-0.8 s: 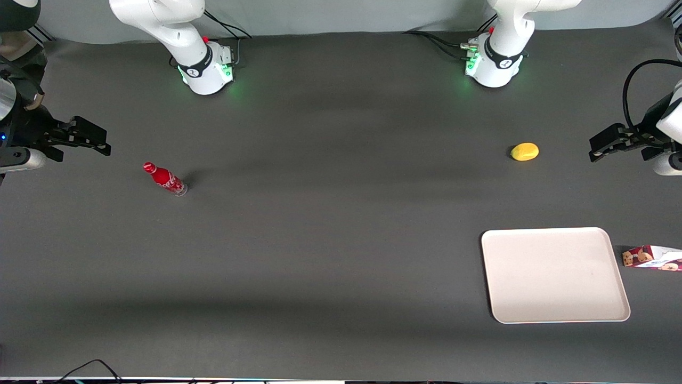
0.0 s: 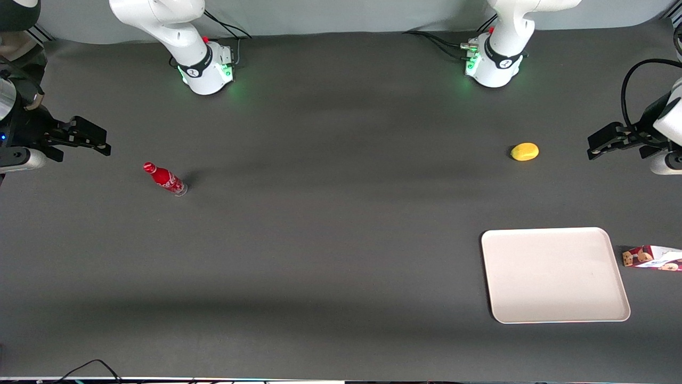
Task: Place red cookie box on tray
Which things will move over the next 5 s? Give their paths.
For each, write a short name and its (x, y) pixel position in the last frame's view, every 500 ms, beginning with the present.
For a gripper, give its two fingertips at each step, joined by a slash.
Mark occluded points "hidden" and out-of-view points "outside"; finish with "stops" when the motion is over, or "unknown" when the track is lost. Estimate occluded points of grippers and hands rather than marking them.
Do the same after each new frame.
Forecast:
gripper: (592, 156)/(639, 155) (591, 156)/(639, 155) (592, 155)/(639, 154) (645, 155)/outside outside outside outside outside outside/(677, 232) (676, 268)/(666, 241) (674, 267)/(669, 254)

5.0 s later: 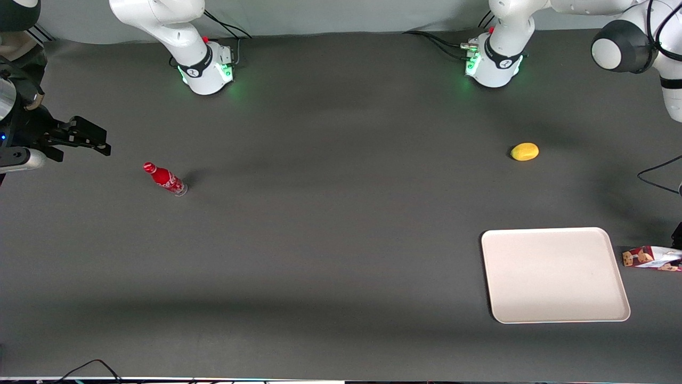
red cookie box: (663, 259) (674, 258) (681, 257) hidden hidden (675, 193) (651, 234) (623, 250) (608, 258) stops
gripper: (674, 267)/(669, 254) outside outside outside outside outside (640, 233)/(645, 233) (613, 250)/(617, 251) (601, 259)/(605, 259) (598, 261)/(605, 261) (590, 263)/(620, 263)

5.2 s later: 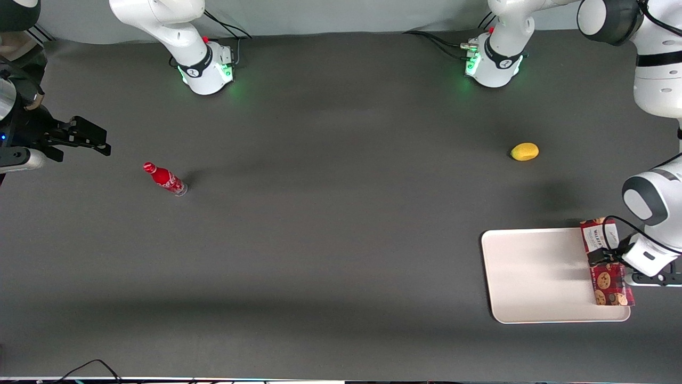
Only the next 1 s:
gripper: (591, 264)/(623, 264) (622, 262)/(658, 262) (663, 189)/outside

